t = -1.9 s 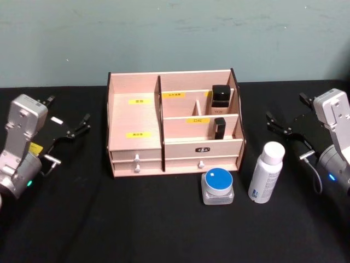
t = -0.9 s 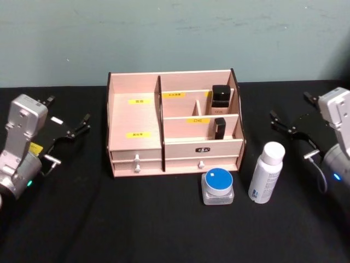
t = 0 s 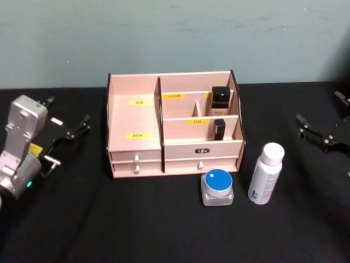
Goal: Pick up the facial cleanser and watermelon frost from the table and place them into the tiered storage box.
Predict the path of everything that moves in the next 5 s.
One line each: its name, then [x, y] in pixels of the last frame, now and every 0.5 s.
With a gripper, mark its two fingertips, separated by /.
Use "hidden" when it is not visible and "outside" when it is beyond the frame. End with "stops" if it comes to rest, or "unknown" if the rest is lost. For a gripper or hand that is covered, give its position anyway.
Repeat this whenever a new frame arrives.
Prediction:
white bottle: [266, 173] [266, 173] [266, 173] [266, 173] [266, 173] [266, 173] [266, 173] [267, 172] [268, 170] [237, 143] [206, 115]
robot's right gripper: [301, 115]/[338, 93] [291, 145]/[326, 121] [285, 170]/[316, 147] [276, 180]/[305, 160] [265, 180]/[292, 160] [256, 175]/[282, 156] [252, 173]/[278, 154] [255, 170]/[275, 156] [257, 169]/[273, 157] [239, 151]/[254, 137] [194, 115]/[209, 99]

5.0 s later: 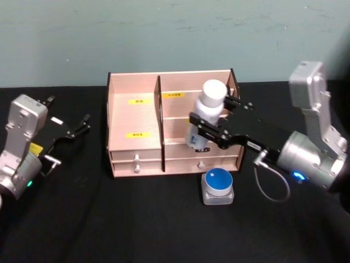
white bottle: [206, 115] [193, 96] [192, 86] [191, 87] [189, 90] [187, 94] [188, 98] [185, 99] [181, 99] stops
robot's right gripper: [194, 115]/[209, 99] [180, 96]/[195, 81] [180, 82]/[195, 69] [181, 78]/[197, 66] [177, 82]/[193, 70] [176, 92]/[191, 80] [176, 100]/[191, 89] [174, 102]/[193, 87] [178, 93]/[203, 71] [204, 117]/[231, 91] [224, 174]/[250, 147]

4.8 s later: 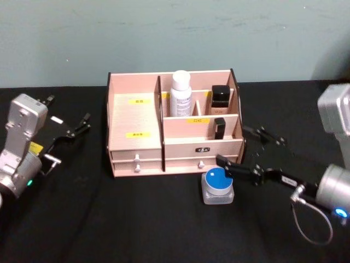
robot's right gripper: [218, 156]/[244, 129] [226, 191]/[251, 166] [223, 204]/[247, 182] [217, 200]/[241, 179] [214, 193]/[238, 171] [209, 189]/[232, 167] [205, 189]/[228, 168] [203, 188]/[226, 167] [204, 189]/[227, 168] [204, 189]/[227, 168] [206, 186]/[224, 170]

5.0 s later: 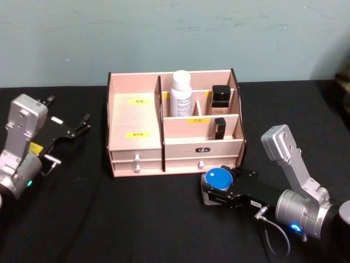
clear jar with blue lid: [218, 187] [216, 188] [201, 170] [166, 141] [145, 127] [140, 123] [143, 118] stops
robot's right gripper: [206, 186]/[224, 170] [206, 186]/[223, 171] [193, 173]/[210, 156] [156, 139]/[173, 120] [132, 125]/[149, 107] [129, 120]/[146, 104] [132, 115]/[149, 99] [130, 117]/[152, 98] [131, 117]/[155, 94] [145, 132]/[168, 105] [192, 137]/[219, 116]

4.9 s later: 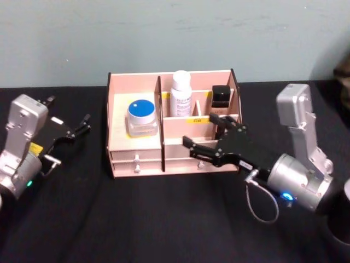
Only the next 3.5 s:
robot's right gripper: [180, 142]/[205, 118] [235, 116]/[266, 102] [260, 101]/[293, 92] [260, 96]/[294, 88] stops

